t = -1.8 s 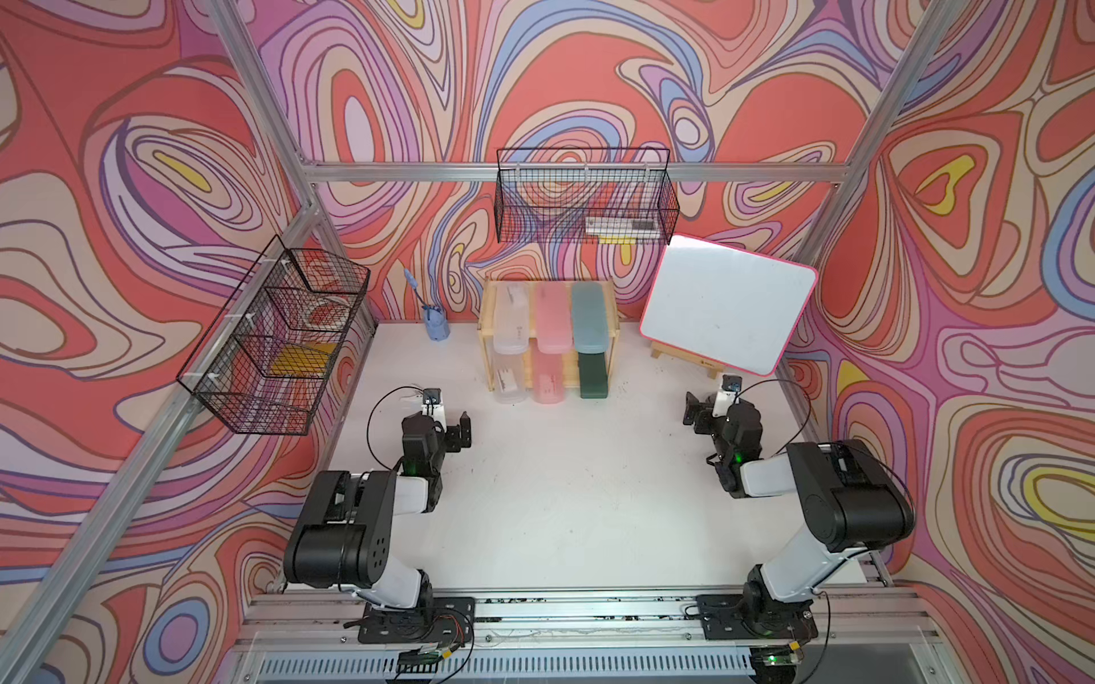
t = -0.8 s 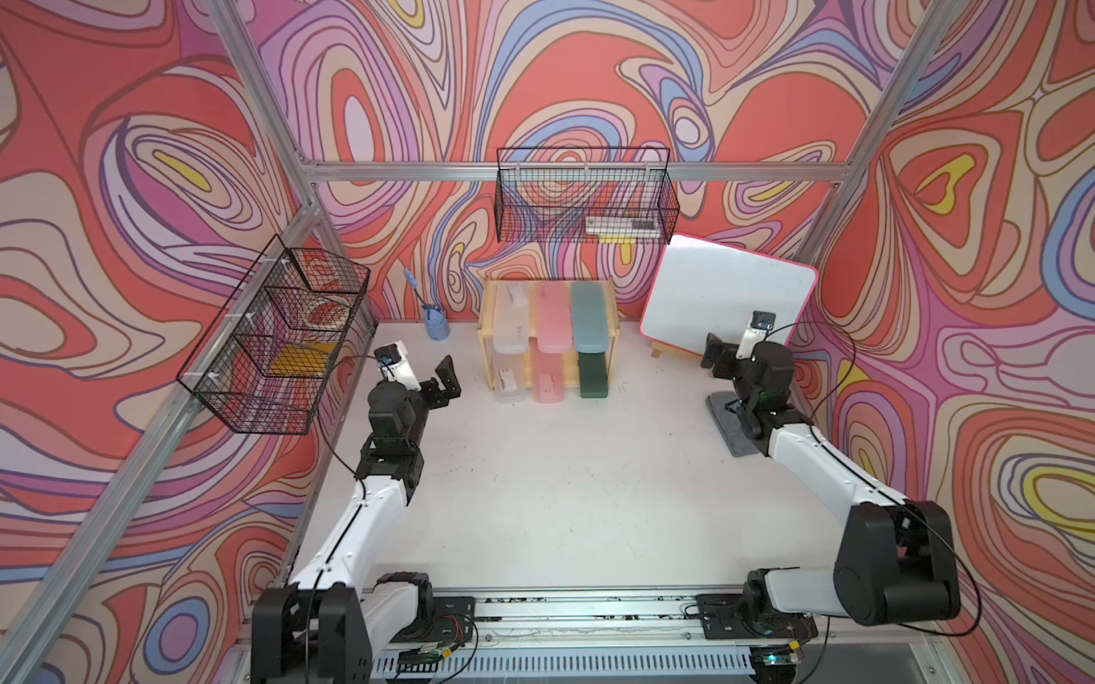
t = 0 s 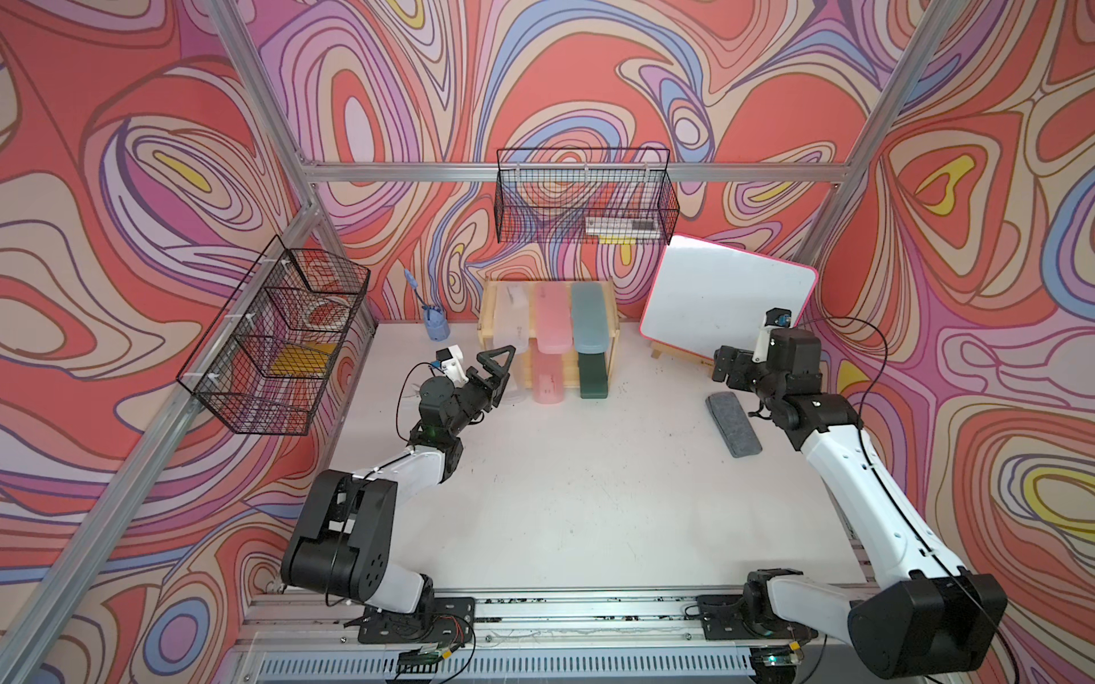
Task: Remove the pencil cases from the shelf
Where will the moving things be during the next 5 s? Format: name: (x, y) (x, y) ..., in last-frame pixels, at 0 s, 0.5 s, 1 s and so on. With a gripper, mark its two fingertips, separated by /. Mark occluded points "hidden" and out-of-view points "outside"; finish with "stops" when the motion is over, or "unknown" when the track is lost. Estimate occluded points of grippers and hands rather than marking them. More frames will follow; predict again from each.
clear pencil case: (510, 318) (510, 318) (510, 320) (509, 337) (506, 371) (514, 389) (514, 390) (515, 391) (624, 455) (671, 472) (674, 468)
robot's left gripper: (508, 373)/(514, 349) (515, 356)/(516, 334) (514, 343)/(515, 339) (513, 361)/(514, 357) (503, 420)/(509, 421) (512, 437)/(519, 439) (508, 436)/(515, 438) (504, 437)/(517, 441) (478, 433)/(512, 434) (470, 441)/(505, 441) (470, 443)/(506, 444)
robot's right gripper: (717, 354)/(766, 362) (715, 347)/(763, 355) (709, 349)/(756, 357) (674, 355)/(718, 357) (572, 375)/(597, 375) (501, 383)/(534, 384) (496, 382)/(529, 384) (496, 384)/(523, 387) (602, 444)/(638, 439) (651, 470)/(686, 467) (651, 465)/(693, 462)

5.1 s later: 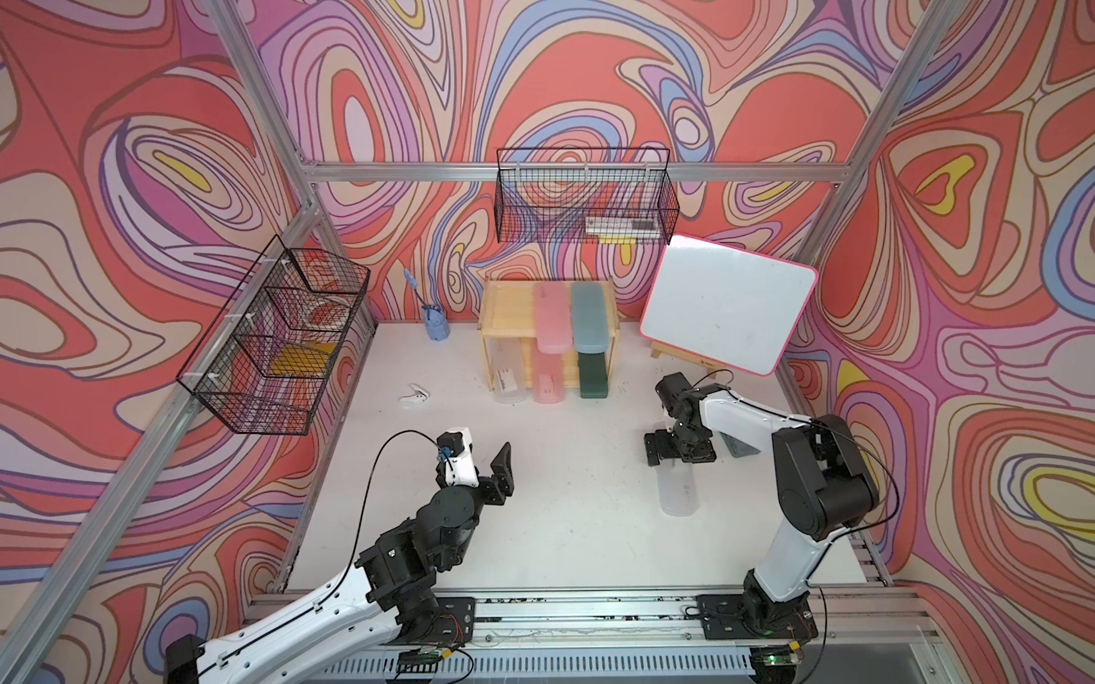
pink pencil case: (553, 318) (553, 318) (553, 318) (553, 318) (551, 310) (540, 324) (529, 348) (520, 373) (510, 388) (508, 392) (524, 402)
robot's left gripper: (474, 443)/(509, 444) (504, 407)/(532, 393) (543, 354)/(561, 337) (544, 359)/(559, 340) (549, 340)/(552, 335) (535, 356)/(537, 353) (528, 415)/(534, 416) (512, 425)/(519, 425) (508, 430)/(515, 431) stops
robot's right gripper: (651, 463)/(693, 461) (665, 386)/(711, 390) (665, 398)/(712, 401) (662, 401)/(708, 403) (661, 402)/(706, 403) (653, 397)/(697, 399) (564, 368)/(598, 368) (513, 376)/(548, 379) (494, 380)/(526, 384) (491, 388)/(524, 391) (491, 388)/(517, 391)

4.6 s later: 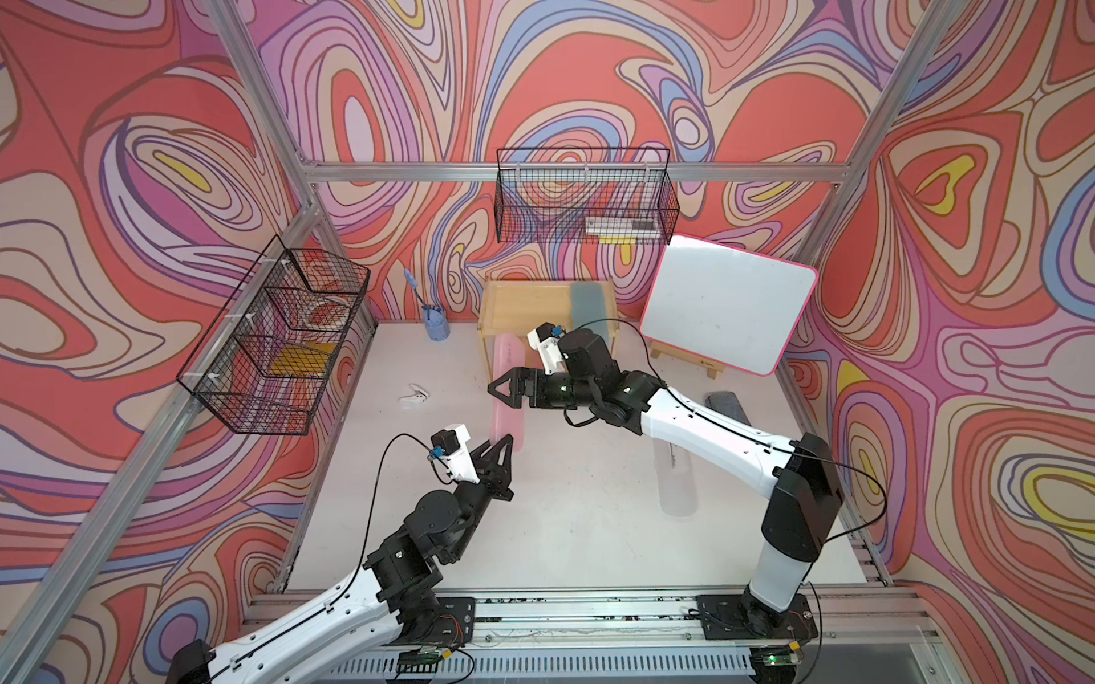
pink pencil case: (508, 393) (528, 404) (547, 416) (617, 473) (626, 467) stops
robot's left gripper: (504, 436)/(510, 436) (504, 436)/(511, 437) (485, 438)/(515, 438) (477, 443)/(510, 441) (478, 444)/(511, 441) (482, 442)/(518, 438) (525, 410)/(558, 396) (582, 371)/(606, 353) (583, 368)/(604, 347) (582, 350)/(596, 333) (588, 341)/(592, 336)
robot's right gripper: (490, 389)/(523, 391) (491, 387)/(517, 391) (528, 412)/(561, 410) (599, 464)/(635, 462) (610, 463)/(644, 461) (606, 464)/(648, 461) (632, 384)/(681, 386) (646, 382)/(696, 384) stops

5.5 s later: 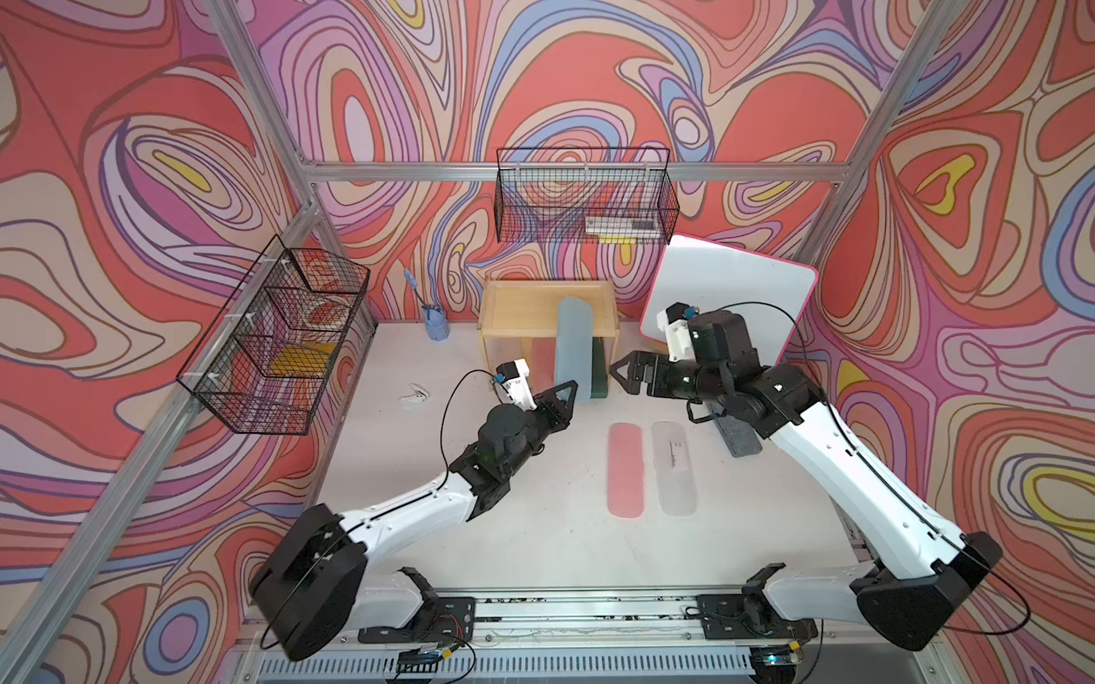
teal pencil case: (573, 351) (550, 379) (545, 387) (543, 390) (549, 403) (575, 462) (575, 475) stops
robot's left gripper: (570, 386)/(575, 384) (545, 420)/(552, 419) (542, 426)/(549, 426) (540, 429)/(546, 428) (524, 432)/(550, 428) (476, 451)/(511, 441) (477, 457)/(515, 447) (474, 457)/(511, 444) (487, 451)/(512, 427) (499, 421)/(511, 396) (502, 402)/(509, 381)
robot's right gripper: (613, 370)/(653, 375) (547, 363)/(584, 369) (534, 371)/(570, 377) (523, 384)/(558, 390) (530, 390)/(560, 395) (555, 457)/(589, 459) (557, 472)/(591, 474) (553, 465)/(596, 464) (562, 417)/(608, 416) (593, 411)/(641, 409) (596, 412)/(645, 408)

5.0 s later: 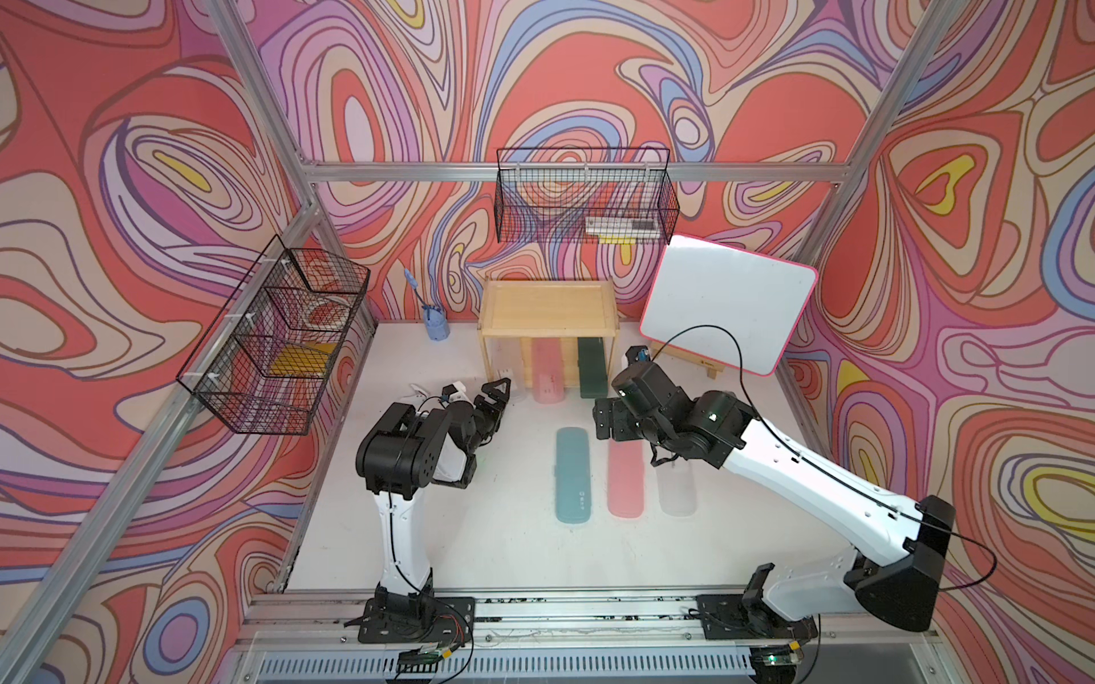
clear pencil case: (508, 368) (509, 367) (512, 372) (515, 397) (507, 415) (498, 434) (491, 447) (487, 450) (488, 452) (509, 457) (538, 469)
robot's left gripper: (502, 402)/(509, 381) (505, 402)/(508, 391) (505, 396)/(506, 391) (508, 432)/(510, 427) (502, 458)/(505, 456) (491, 482)/(497, 479) (483, 477)/(489, 475) (480, 480)/(486, 478) (480, 480)/(486, 478) (467, 486)/(488, 477) (454, 495)/(481, 482)
robot's right gripper: (596, 412)/(645, 408) (595, 415)/(644, 410) (594, 416)/(643, 410) (580, 421)/(626, 416) (530, 441)/(573, 440) (494, 424)/(535, 425) (481, 433)/(521, 436) (471, 439)/(506, 448) (470, 443)/(503, 451) (497, 451)/(530, 455) (520, 463)/(554, 465)

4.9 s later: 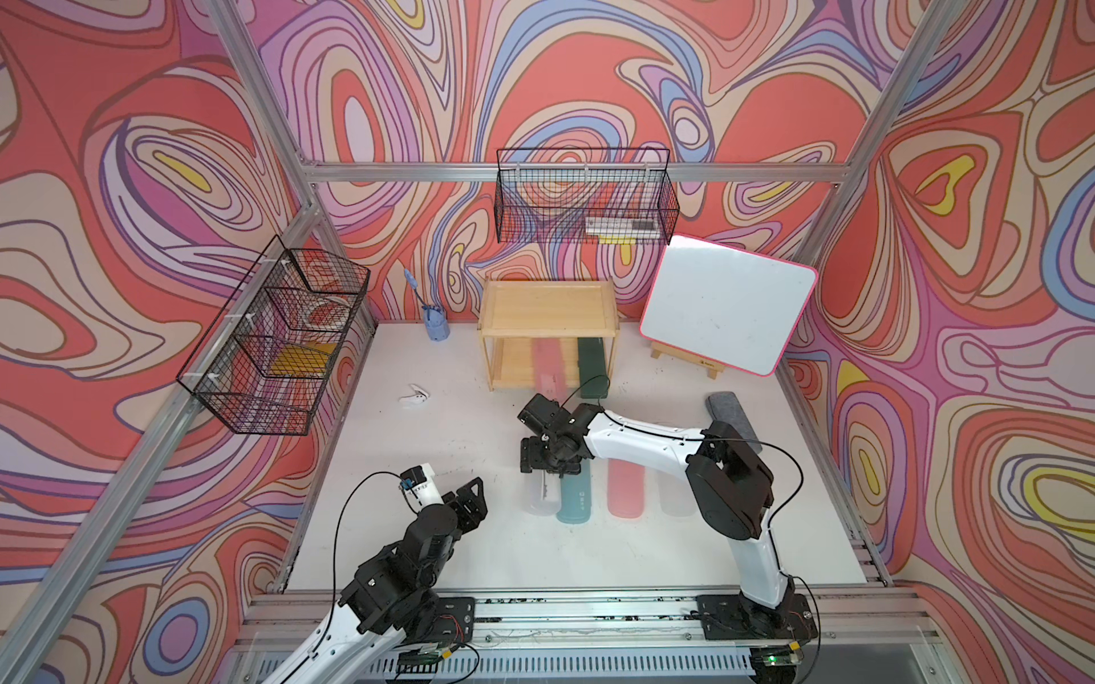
robot's left gripper: (454, 493)/(480, 480) (457, 493)/(483, 480) (459, 491)/(487, 477) (506, 449)/(539, 431) (532, 384)/(556, 363) (539, 402)/(561, 380) (541, 404)/(562, 381) (547, 398)/(561, 379) (548, 401)/(556, 390) (550, 392)/(553, 388) (535, 408)/(538, 405)
robot's right gripper: (524, 464)/(558, 466) (513, 467)/(548, 467) (506, 456)/(548, 456) (592, 356)/(638, 367) (631, 370)/(678, 379) (638, 369)/(685, 379) (638, 369)/(685, 379) (634, 372)/(680, 381) (632, 371)/(678, 381) (630, 376)/(676, 386) (614, 383)/(655, 393)

